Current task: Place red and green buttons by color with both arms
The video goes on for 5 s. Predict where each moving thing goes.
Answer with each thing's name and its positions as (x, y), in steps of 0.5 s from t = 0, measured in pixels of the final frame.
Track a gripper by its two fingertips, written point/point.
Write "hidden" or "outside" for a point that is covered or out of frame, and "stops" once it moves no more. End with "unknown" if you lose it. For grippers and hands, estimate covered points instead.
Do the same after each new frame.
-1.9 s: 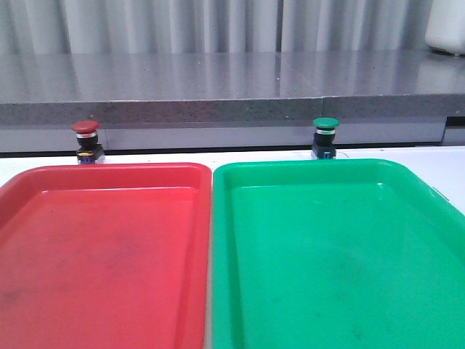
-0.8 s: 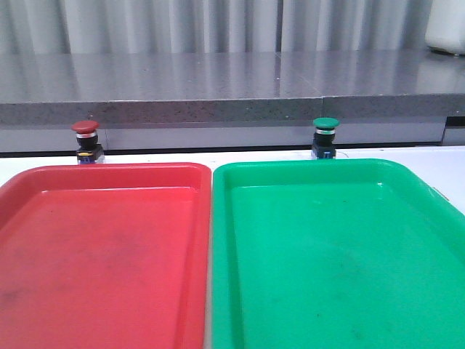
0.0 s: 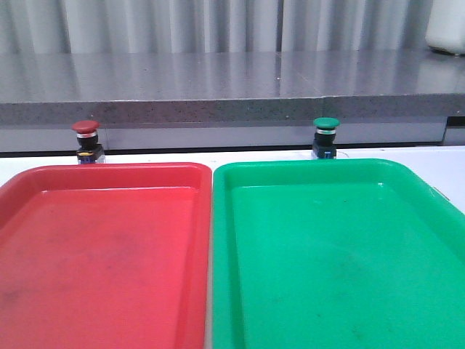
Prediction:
red push button: (88, 143) (88, 143) (88, 143) (88, 143) (88, 143) (88, 143) (79, 124) (68, 98) (58, 138) (54, 208) (59, 228)
robot's left gripper: outside outside outside (10, 37)/(71, 38) (64, 80)/(110, 80) (72, 124)/(112, 124) (85, 146)/(109, 146) (75, 108)/(96, 108) (55, 113)/(82, 112) (52, 209)/(82, 208) (51, 229)/(92, 228)

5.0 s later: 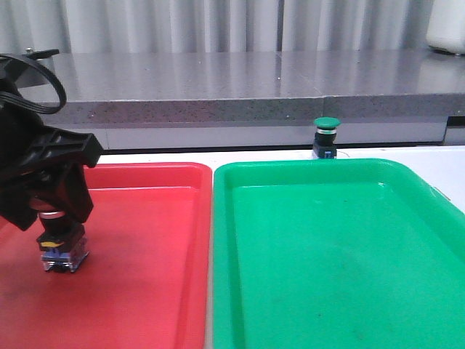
green push button: (325, 140) (325, 140) (325, 140) (325, 140) (325, 140) (325, 140) (325, 140) (325, 140) (326, 139) (328, 127) (357, 54)
robot's left gripper: (50, 230)/(93, 228) (37, 143)/(65, 142) outside outside outside outside stops
robot's right gripper: outside outside outside outside outside outside (358, 100)/(403, 97) (313, 113)/(352, 112) (307, 136)/(336, 135) (311, 122)/(334, 122) (339, 35)/(366, 37)

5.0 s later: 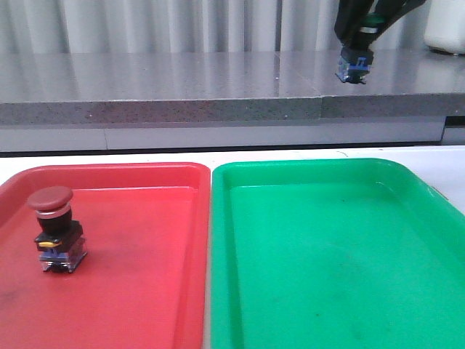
green push button: (360, 48) (354, 172) (350, 214) (353, 218) stops
robot's right gripper: (340, 37)/(368, 39) (327, 153)/(361, 155) (322, 199)/(355, 200) (325, 205)/(357, 205) (326, 149)/(372, 151) (410, 55)/(410, 55) outside outside outside outside outside

